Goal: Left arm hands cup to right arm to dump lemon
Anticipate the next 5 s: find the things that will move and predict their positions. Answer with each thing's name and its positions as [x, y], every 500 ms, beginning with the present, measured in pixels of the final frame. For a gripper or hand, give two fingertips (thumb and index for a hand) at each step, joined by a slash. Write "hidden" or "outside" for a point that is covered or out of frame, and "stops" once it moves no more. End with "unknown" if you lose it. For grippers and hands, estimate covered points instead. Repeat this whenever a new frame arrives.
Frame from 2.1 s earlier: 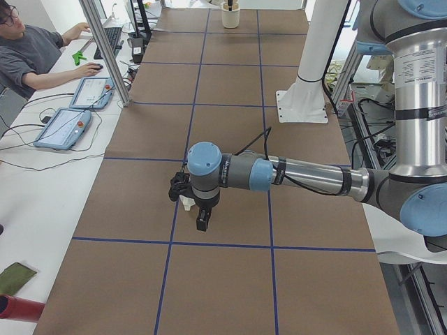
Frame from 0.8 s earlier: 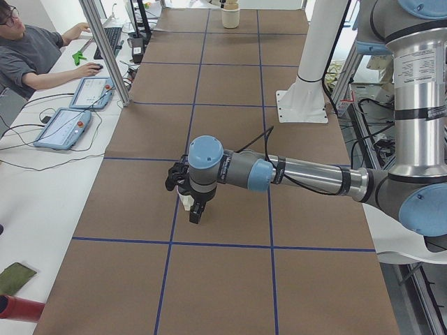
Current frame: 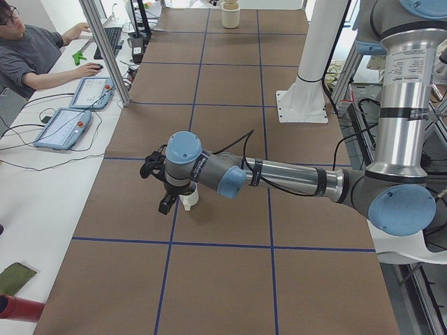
white cup with handle: [189, 197] [189, 197] [189, 197] [189, 197] [189, 197] [189, 197] [190, 196] [190, 191] [188, 175] [181, 152] [172, 124]
hand on the left: [87, 31]/[92, 29] [87, 31]/[91, 30] [87, 31]/[91, 31] [87, 31]/[91, 31] [87, 33]/[91, 34] [87, 34]/[92, 36] stops
robot's left gripper: [167, 210]/[180, 189] [172, 209]/[181, 187] [182, 202]/[185, 182] [189, 204]/[188, 184] [192, 205]/[191, 190] [192, 203]/[192, 193] [193, 200]/[193, 195] [193, 194]/[193, 193] [191, 178]/[191, 177] [179, 153]/[179, 153] [170, 125]/[170, 124]
robot's right gripper: [214, 7]/[212, 1] [208, 10]/[205, 5] [205, 19]/[203, 13] [205, 20]/[202, 15] [205, 20]/[202, 15] [205, 20]/[202, 15] [205, 20]/[203, 15] [205, 20]/[202, 15] [202, 20]/[197, 15] [199, 26]/[192, 21] [192, 41]/[184, 32]

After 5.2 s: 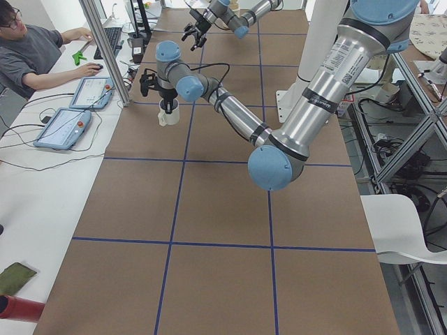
white cup with handle: [168, 113] [173, 98] [178, 83] [182, 74] [186, 71] [188, 70] [190, 69] [191, 68] [192, 67] stops
robot's left gripper: [169, 114]/[169, 113] [174, 91]/[174, 91] [179, 79]/[179, 78] [183, 74]/[183, 73] [188, 72]/[188, 71] [189, 71]/[189, 70] [190, 69]/[190, 69] [191, 69]/[191, 69] [192, 69]/[192, 68] stops
robot's right gripper: [191, 50]/[183, 41] [192, 64]/[183, 54] [197, 72]/[188, 61] stops

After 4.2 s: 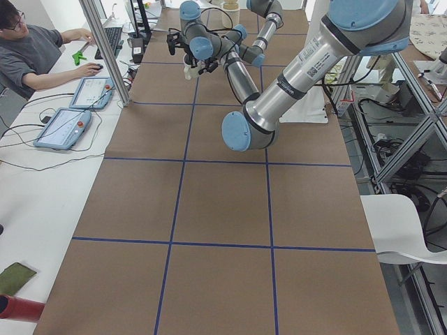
white cup with handle: [193, 66] [194, 66] [195, 66] [195, 66] [196, 66] [195, 54] [194, 38] [193, 23] [209, 10] [217, 6] [222, 3]
robot's left gripper: [193, 68]/[193, 67] [195, 67]/[195, 66] [196, 67]/[196, 66] [197, 68]/[196, 65] [194, 71]/[192, 57] [185, 83]/[185, 68] [174, 118]/[180, 103] [166, 150]/[178, 135] [167, 155]/[179, 140] stops
robot's right gripper: [198, 73]/[189, 63] [198, 73]/[189, 63] [198, 73]/[189, 63] [197, 73]/[189, 64] [197, 73]/[189, 64] [192, 67]/[185, 58] [187, 50]/[182, 42] [194, 31]/[191, 25] [211, 15]/[209, 13] [221, 7]/[220, 6] [228, 0]/[227, 4]

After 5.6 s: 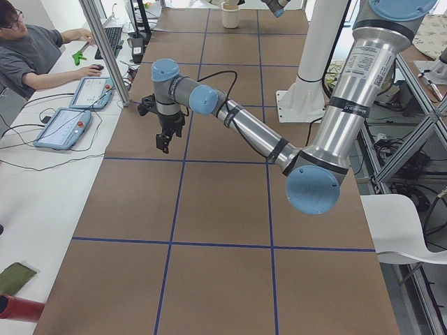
white cup with handle: [229, 1] [229, 1] [230, 1] [230, 1] [229, 0] [229, 0] [228, 0] [224, 0] [221, 0] [209, 7] [196, 15]
hand on the left: [87, 38]/[93, 40] [87, 38]/[93, 40] [87, 38]/[93, 40] [79, 35]/[83, 37] [61, 30]/[62, 28] [42, 25]/[41, 20] [31, 21]/[27, 15] [30, 21]/[26, 14] stops
robot's right gripper: outside/[231, 3] outside/[233, 2] outside/[232, 0] outside outside outside outside/[233, 2] outside/[233, 1] outside/[224, 3] [210, 8]/[208, 7] [198, 23]/[192, 16]

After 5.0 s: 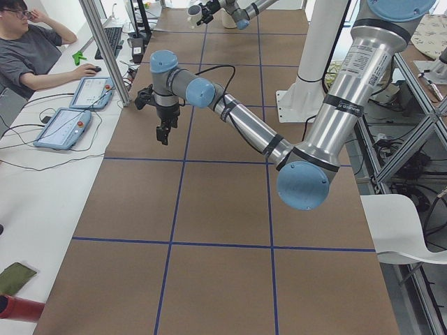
white cup with handle: [195, 15] hidden hidden hidden hidden [183, 66] [186, 67] [188, 67] stops
robot's left gripper: [166, 144]/[175, 128] [173, 118]/[177, 102] [183, 98]/[182, 82] [190, 85]/[185, 69] [189, 80]/[185, 64] [189, 77]/[185, 62] [191, 74]/[188, 64] [192, 73]/[191, 66] [193, 74]/[192, 67] stops
robot's right gripper: [197, 24]/[191, 17] [186, 47]/[180, 38] [184, 62]/[180, 51] [185, 71]/[181, 58] [183, 76]/[179, 63] [183, 75]/[179, 62] [187, 76]/[184, 63] stops

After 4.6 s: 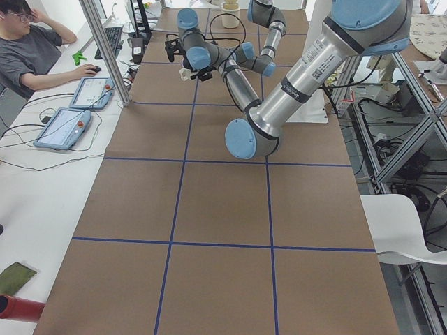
white cup with handle: [189, 68] [189, 68] [189, 67] [188, 68] [185, 69] [182, 70] [178, 77] [175, 92] [179, 123] [183, 151] [189, 176]
robot's left gripper: [193, 73]/[192, 68] [193, 72]/[193, 71] [193, 72]/[193, 71] [192, 72]/[192, 71] [189, 71]/[189, 70] [185, 72]/[185, 72] [179, 75]/[179, 74] [176, 92]/[176, 91] [179, 120]/[179, 119] [183, 157]/[183, 156] [188, 184]/[188, 183]
robot's right gripper: [190, 77]/[187, 64] [190, 77]/[187, 64] [192, 75]/[188, 61] [197, 76]/[193, 62] [205, 78]/[200, 64] [209, 67]/[204, 54] [203, 60]/[199, 48] [188, 55]/[184, 45] [182, 51]/[180, 41] [186, 43]/[185, 35] [190, 31]/[188, 24]

